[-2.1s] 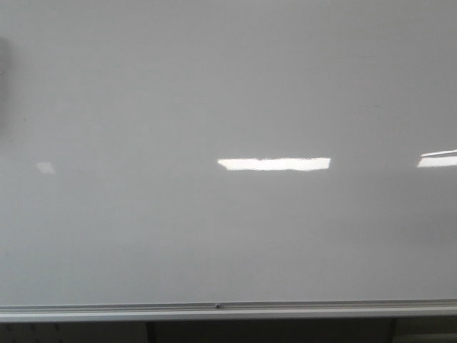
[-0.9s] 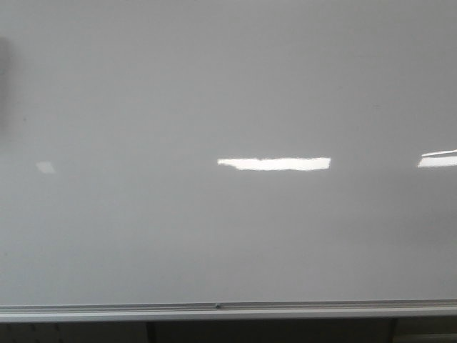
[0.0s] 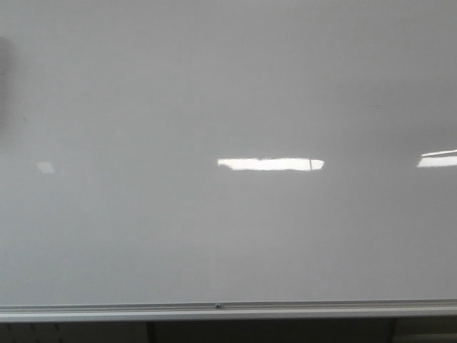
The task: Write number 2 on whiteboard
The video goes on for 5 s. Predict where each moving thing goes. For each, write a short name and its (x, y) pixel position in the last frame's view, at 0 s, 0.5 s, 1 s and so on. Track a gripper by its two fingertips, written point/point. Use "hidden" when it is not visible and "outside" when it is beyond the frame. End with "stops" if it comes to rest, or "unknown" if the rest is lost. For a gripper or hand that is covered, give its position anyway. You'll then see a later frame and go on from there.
left gripper: outside outside outside outside outside outside (2, 87)/(0, 91) (2, 69)/(0, 74) outside outside outside

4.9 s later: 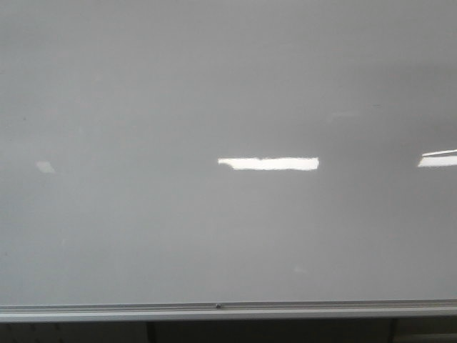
whiteboard marker with taped magnet: hidden (74, 39) (152, 78) (172, 74) (177, 71) (213, 59) (362, 18) hidden hidden hidden (395, 39)
left gripper: outside (30, 91)/(41, 76) (87, 143)/(105, 123) (109, 140)/(128, 120) (115, 137)/(134, 117) (103, 120)/(120, 100) (24, 54)/(37, 36) outside outside outside outside
right gripper: outside outside (367, 74)/(340, 39) (253, 79)/(216, 35) (246, 69)/(213, 28) (241, 61)/(210, 23) outside outside outside outside (407, 47)/(405, 17)

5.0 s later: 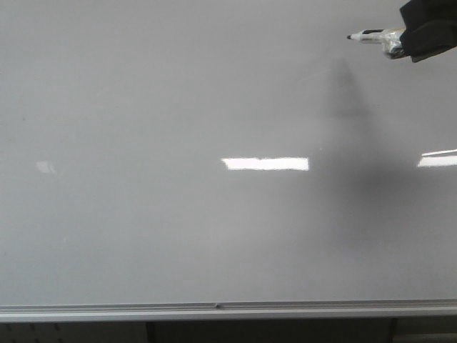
whiteboard marker with taped magnet: (395, 39) (391, 48) (405, 66) (392, 114) (429, 95) (426, 70) (424, 45) (422, 25) (423, 30) (412, 44) (171, 24)
left gripper: outside outside outside outside outside outside outside (404, 101)/(350, 55) (399, 82)/(365, 69) (354, 84)/(326, 72) (142, 48)/(121, 41)
right gripper: (407, 47)/(406, 17) (403, 59)/(398, 32) (418, 80)/(410, 51) (405, 130)/(399, 97) (438, 112)/(437, 66) outside outside outside outside outside outside

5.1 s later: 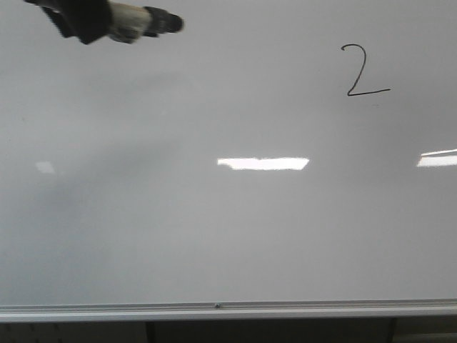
whiteboard marker with taped magnet: (111, 18) hidden (7, 37) (0, 40) (0, 56) stops
left gripper: (91, 39)/(71, 33) outside (5, 56)/(0, 66) outside (4, 74)/(0, 77) outside outside outside outside outside outside

